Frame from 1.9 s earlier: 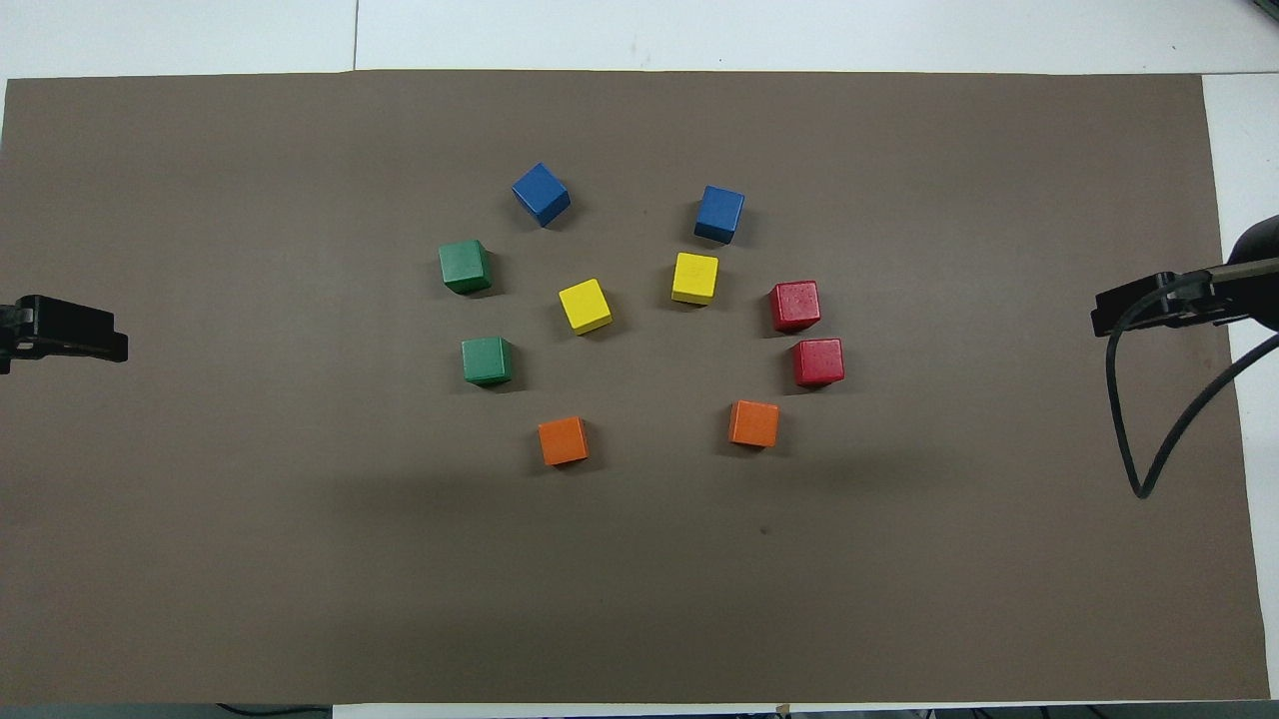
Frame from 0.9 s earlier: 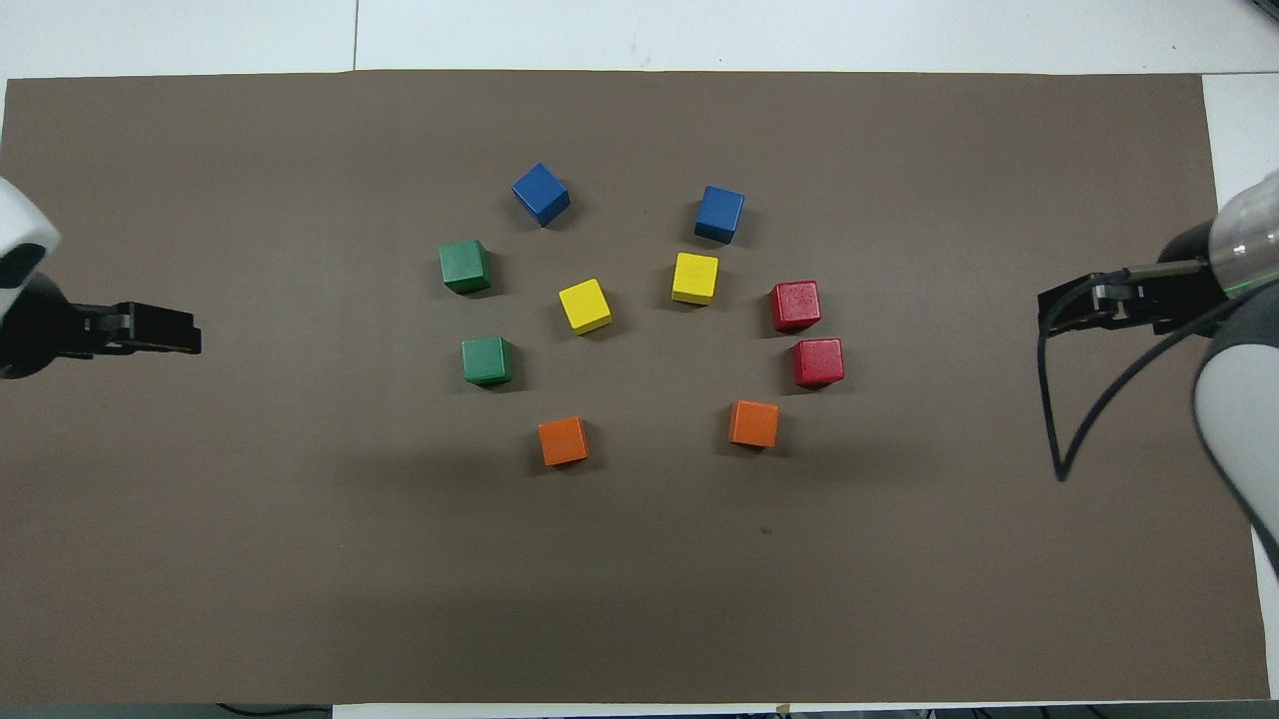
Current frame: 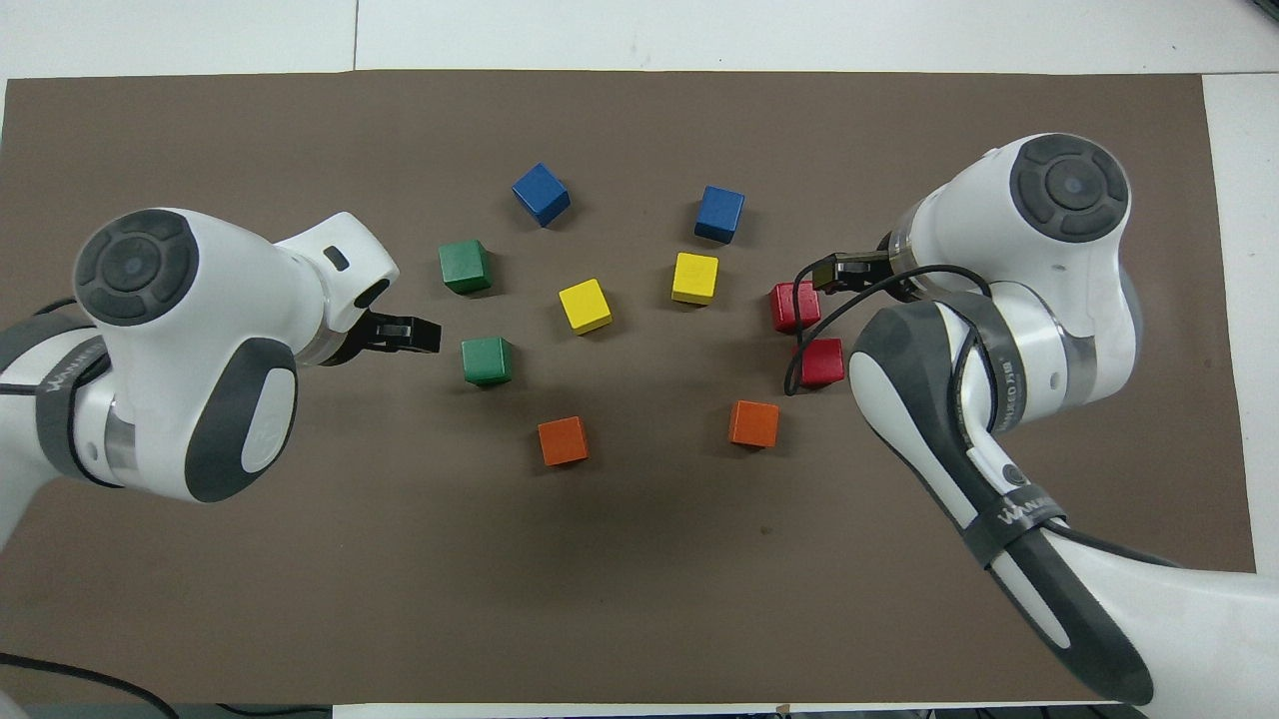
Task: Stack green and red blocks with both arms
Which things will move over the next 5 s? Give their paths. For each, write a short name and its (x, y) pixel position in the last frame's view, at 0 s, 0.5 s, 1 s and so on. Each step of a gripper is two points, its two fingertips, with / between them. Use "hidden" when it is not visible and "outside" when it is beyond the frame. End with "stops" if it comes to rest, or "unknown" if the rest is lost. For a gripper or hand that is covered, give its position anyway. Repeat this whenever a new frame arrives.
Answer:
green block: (484, 359) hidden hidden hidden (484, 359) (330, 325) (190, 354) (160, 373) (170, 374) stops
red block: (817, 362) (817, 362) (817, 362) (817, 362) (817, 362) (817, 362) (914, 295) (1026, 267) (1050, 289) (1043, 311) (1038, 320)
robot's left gripper: (420, 339)/(341, 334) (491, 344)/(416, 341) (524, 362)/(454, 365) (525, 361)/(463, 365) (509, 357)/(471, 359) (352, 323)/(309, 327) (191, 353)/(148, 357) (187, 377)/(146, 383) (199, 375)/(159, 379) (198, 375)/(153, 372) (152, 318)/(74, 308)
robot's right gripper: (910, 284)/(831, 284) (874, 302)/(800, 304) (863, 331)/(791, 333) (867, 355)/(796, 357) (860, 362)/(789, 365) (845, 366)/(800, 367) (914, 312)/(869, 315) (1084, 265)/(1036, 271) (1076, 296)/(1032, 299) (1069, 319)/(1026, 320) (1064, 325)/(1022, 326)

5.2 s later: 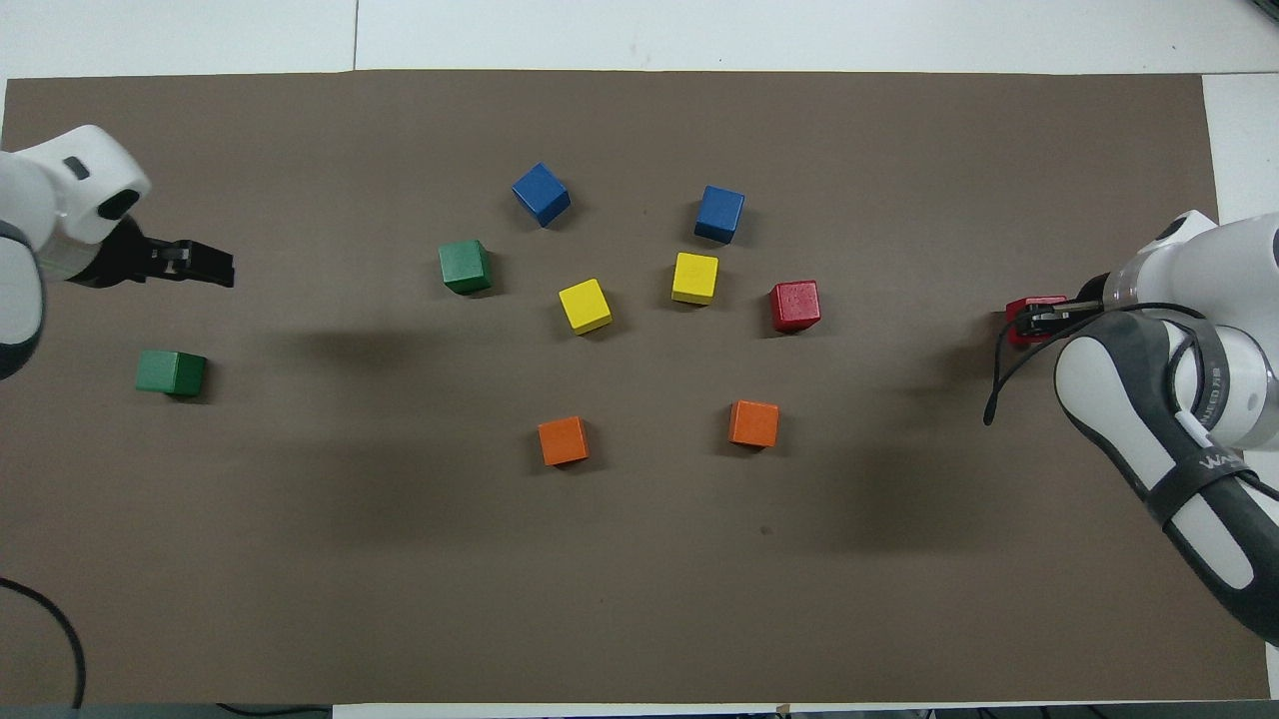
green block: (464, 266) (464, 266) (464, 266) (464, 266) (463, 266) (454, 270) (319, 270) (157, 294) (86, 343) (114, 357) (129, 355)
red block: (795, 304) (795, 304) (795, 304) (795, 304) (795, 304) (795, 304) (795, 304) (795, 304) (795, 304) (798, 304) (860, 288)
robot's left gripper: (222, 277)/(140, 273) (415, 247)/(337, 257) (475, 230)/(406, 241) (483, 234)/(416, 246) (489, 248)/(426, 258) (477, 255)/(439, 261) (370, 240)/(328, 244) (156, 290)/(110, 284) (123, 333)/(79, 327) (143, 342)/(100, 337) (160, 342)/(117, 336)
robot's right gripper: (1062, 325)/(1020, 326) (1055, 327)/(1014, 328) (1052, 329)/(1011, 330) (1074, 327)/(1003, 329) (1133, 290)/(1049, 296) (1000, 268)/(909, 270) (870, 265)/(791, 265) (837, 275)/(763, 268) (834, 296)/(763, 289) (833, 310)/(769, 306) (840, 306)/(799, 304)

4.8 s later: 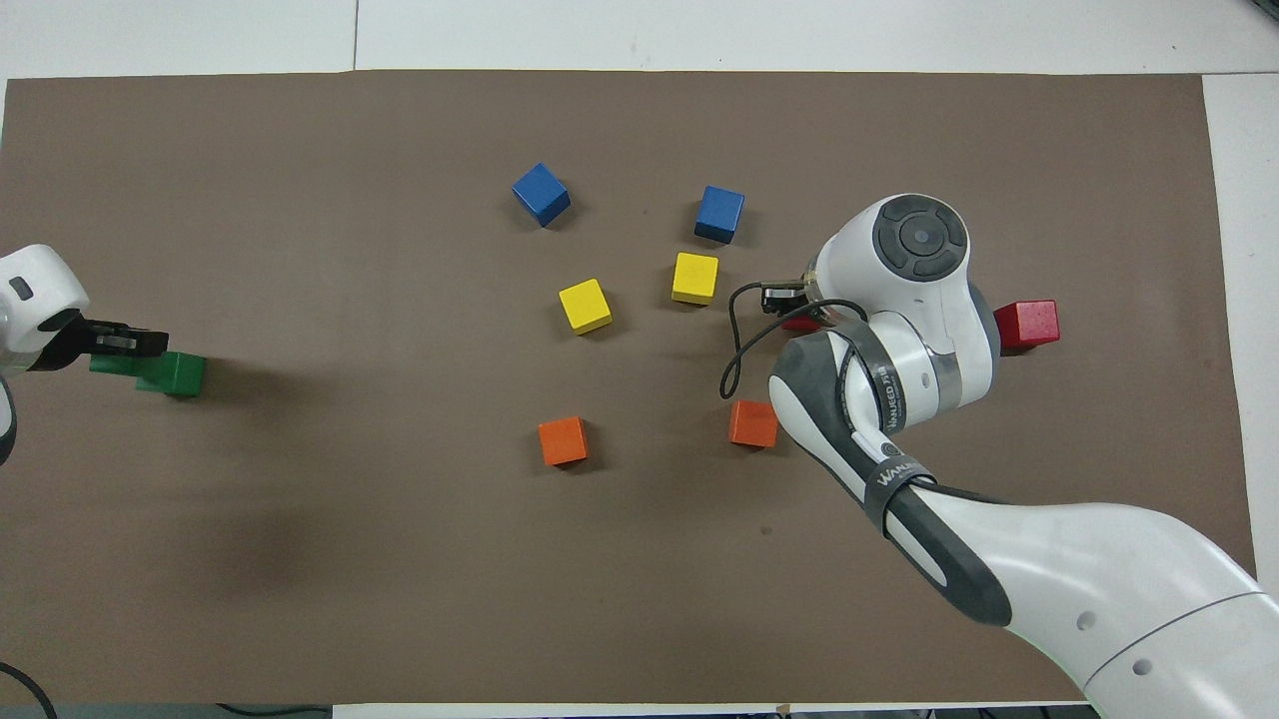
red block: (801, 306) (956, 260) (1085, 271) (1073, 295) (1061, 308) (1055, 311) stops
robot's left gripper: (157, 339)/(114, 333) (163, 344)/(120, 338) (164, 347)/(121, 341) (169, 347)/(118, 340) (177, 346)/(104, 336) (113, 299)/(32, 286) (107, 279)/(13, 281) (67, 316)/outside (82, 340)/outside (95, 337)/outside (89, 321)/outside
robot's right gripper: (823, 310)/(783, 308) (969, 261)/(923, 264) (1121, 273)/(1075, 279) (1090, 299)/(1047, 305) (1084, 308)/(1040, 313) (1074, 310)/(1032, 315) (1068, 318)/(1026, 322) (1071, 319)/(1028, 322) (1092, 314)/(1020, 319) (1113, 299)/(1034, 305) (1184, 316)/(1083, 332)

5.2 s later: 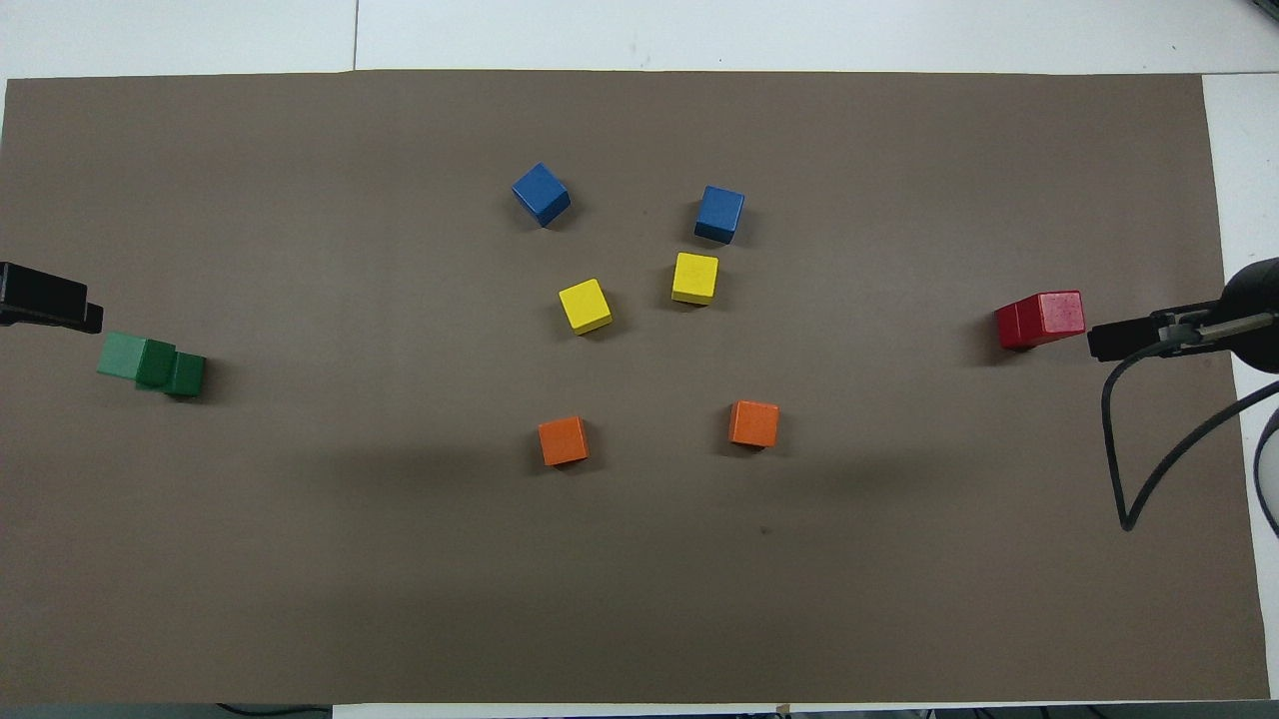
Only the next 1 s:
robot's left gripper: (89, 319)/outside (80, 294)/outside (78, 294)/outside
robot's right gripper: (1202, 326)/(1097, 343) (1191, 307)/(1089, 321) (1214, 287)/(1107, 298)

